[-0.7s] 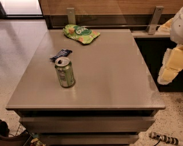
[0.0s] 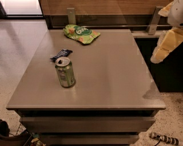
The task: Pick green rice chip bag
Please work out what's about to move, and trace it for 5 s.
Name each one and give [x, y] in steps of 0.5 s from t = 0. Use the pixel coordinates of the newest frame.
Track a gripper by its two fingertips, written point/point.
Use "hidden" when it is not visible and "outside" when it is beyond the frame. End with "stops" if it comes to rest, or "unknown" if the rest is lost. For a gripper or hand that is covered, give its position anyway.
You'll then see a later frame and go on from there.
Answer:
robot gripper: [155, 61]/[160, 13] [137, 36]/[147, 3] [120, 26]/[133, 0] [105, 26]/[120, 1] [95, 33]/[109, 6] [82, 38]/[95, 13] [76, 38]/[88, 16] [73, 36]/[85, 17] [75, 39]/[86, 20] [76, 42]/[87, 23] [76, 44]/[87, 26]

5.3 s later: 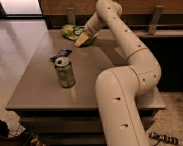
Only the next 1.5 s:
robot gripper: [76, 46]/[87, 28] [76, 45]/[84, 31] [77, 43]/[83, 33] [78, 41]/[81, 34]

